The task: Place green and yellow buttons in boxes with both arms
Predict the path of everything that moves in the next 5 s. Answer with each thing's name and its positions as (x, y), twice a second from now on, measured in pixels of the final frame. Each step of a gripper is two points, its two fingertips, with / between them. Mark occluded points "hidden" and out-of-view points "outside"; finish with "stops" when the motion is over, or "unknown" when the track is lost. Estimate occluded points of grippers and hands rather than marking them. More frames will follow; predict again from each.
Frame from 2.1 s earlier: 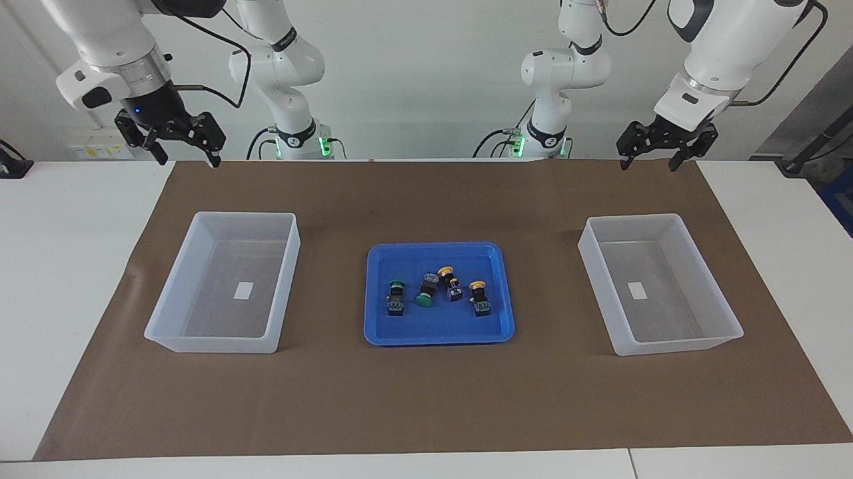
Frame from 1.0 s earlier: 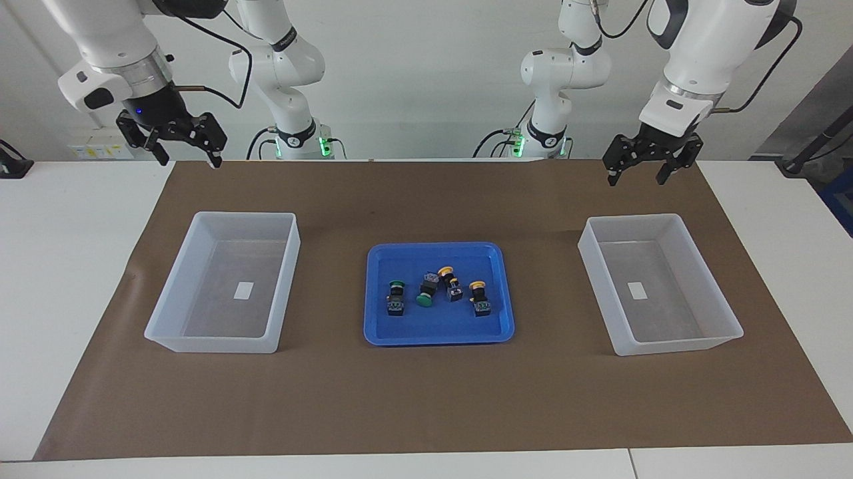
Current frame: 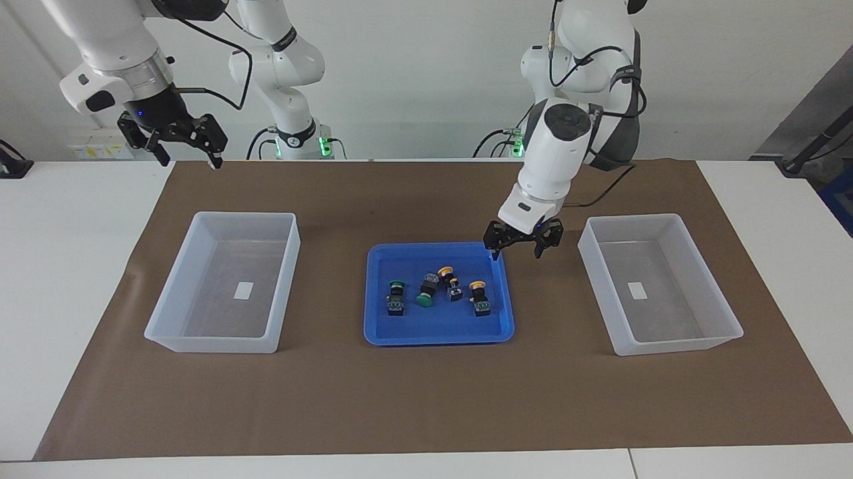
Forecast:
yellow push button: (480, 298) (480, 298) (480, 298) (480, 299) (481, 300) (505, 302) (586, 303) (657, 296) (643, 298) (633, 306) (632, 306)
robot's left gripper: (496, 258)/(535, 257) (461, 286)/(497, 285) (462, 294)/(496, 292) (471, 298)/(484, 297) (472, 298)/(484, 297) (490, 299)/(503, 297) (581, 295)/(594, 292) (660, 287)/(674, 286) (636, 291)/(648, 291) (627, 303)/(639, 302) (625, 302)/(649, 301)
robot's right gripper: (168, 162)/(217, 164) (168, 162)/(217, 164) (168, 162)/(217, 164) (167, 162)/(216, 164) (168, 164)/(216, 166) (192, 170)/(240, 174) (282, 225)/(325, 230) (393, 286)/(431, 293) (413, 290)/(448, 296) (412, 290)/(440, 297) (418, 294)/(433, 298)

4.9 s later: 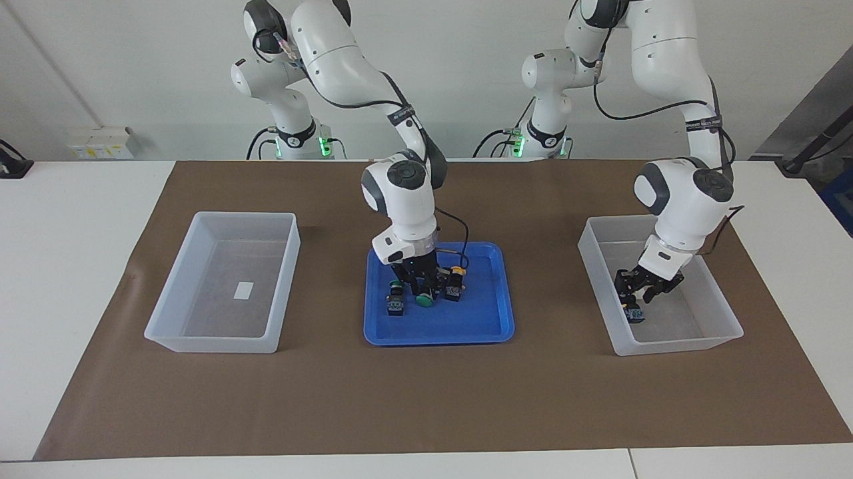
yellow push button: (454, 283) (454, 283) (454, 283) (454, 283) (454, 283) (454, 283) (454, 283) (465, 286) (507, 293) (549, 300) (604, 303)
green push button: (426, 290) (416, 283) (341, 254) (238, 273) (234, 282) (241, 287) stops
robot's left gripper: (625, 303)/(645, 302) (649, 290)/(680, 290) (640, 276)/(672, 277) (540, 280)/(568, 278) (483, 284)/(508, 283) (445, 279)/(469, 279) (438, 279)/(461, 280) (444, 283)/(456, 284) (445, 286)/(457, 287) (506, 298)/(519, 296) (597, 293)/(611, 291)
robot's right gripper: (416, 293)/(435, 298) (416, 290)/(429, 293) (333, 256)/(348, 258) (228, 283)/(243, 283) (230, 287)/(244, 286) (216, 291)/(251, 290) (205, 263)/(248, 265) (172, 194)/(220, 198) (169, 177)/(218, 180) (168, 177)/(217, 181) (190, 187)/(239, 189)

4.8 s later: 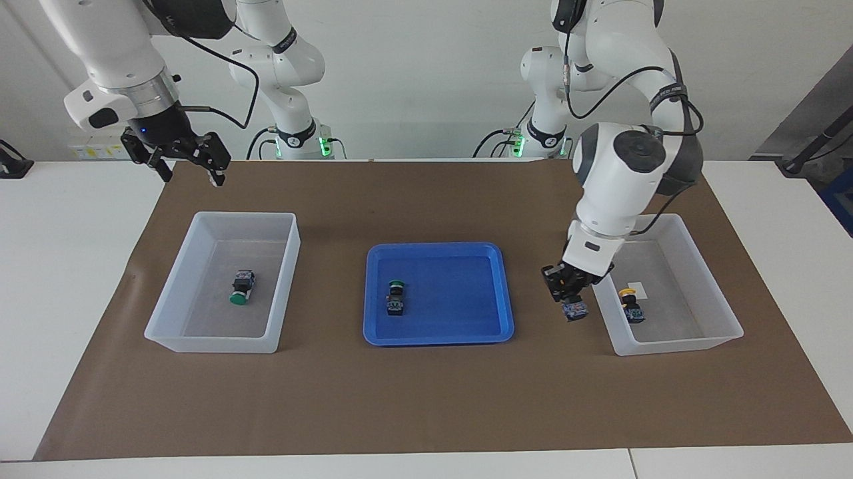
yellow push button: (573, 305) (642, 300) (693, 298) (674, 305) (665, 310) stops
green push button: (396, 298) (396, 298) (396, 298) (396, 298) (396, 298) (394, 291) (358, 275) (265, 276) (216, 287) (218, 289) (221, 291)
robot's left gripper: (559, 298)/(573, 295) (652, 286)/(666, 285) (681, 292)/(695, 292) (661, 300)/(674, 300) (654, 309)/(666, 309) (655, 309)/(668, 309) (675, 295)/(709, 295) (673, 264)/(711, 267) (640, 241)/(678, 241) (643, 200)/(685, 200) (639, 188)/(686, 188)
robot's right gripper: (171, 179)/(220, 182) (239, 222)/(288, 222) (343, 287)/(385, 285) (383, 309)/(421, 308) (384, 307)/(420, 306) (392, 301)/(409, 302) (372, 267)/(389, 268) (247, 276)/(266, 277) (209, 291)/(227, 290) (201, 291)/(235, 288) (200, 263)/(244, 264)

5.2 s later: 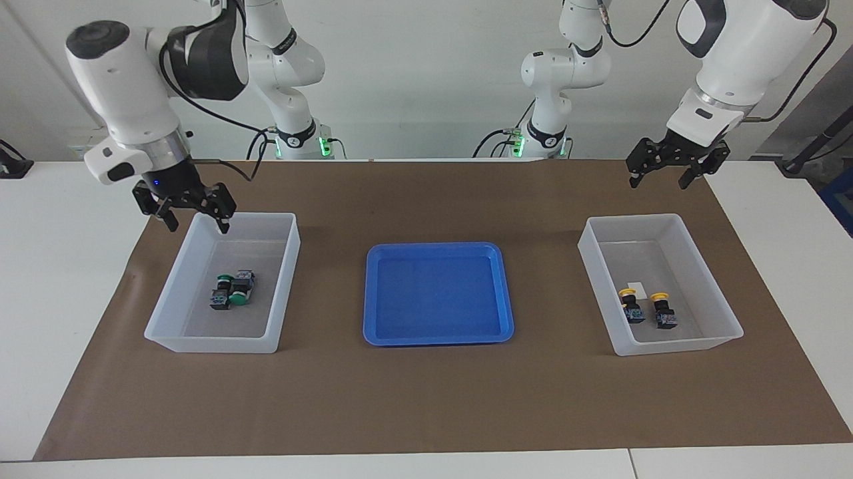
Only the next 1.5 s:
robot's right gripper: (176, 227)/(224, 229) (157, 168)/(207, 171) stops

